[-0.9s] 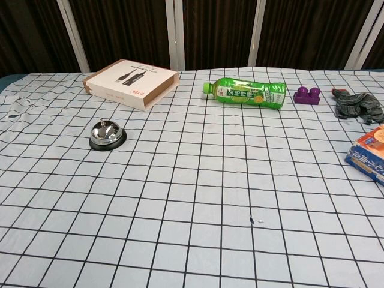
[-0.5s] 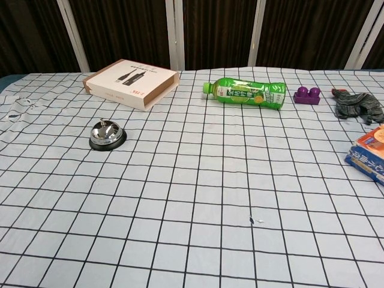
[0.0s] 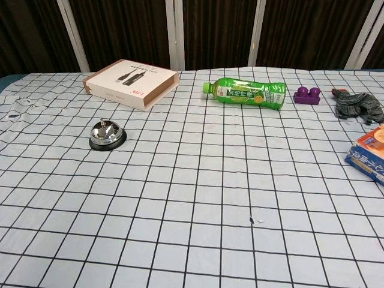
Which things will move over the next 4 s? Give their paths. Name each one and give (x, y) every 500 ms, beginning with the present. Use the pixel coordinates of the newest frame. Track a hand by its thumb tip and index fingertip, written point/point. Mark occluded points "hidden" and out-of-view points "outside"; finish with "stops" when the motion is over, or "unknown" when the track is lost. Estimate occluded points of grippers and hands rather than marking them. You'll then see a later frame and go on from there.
left robot hand: outside outside (58, 112)/(82, 88) (77, 122)/(101, 99) (96, 136)/(119, 114) (100, 124)/(124, 98) (99, 106)/(125, 77) outside outside

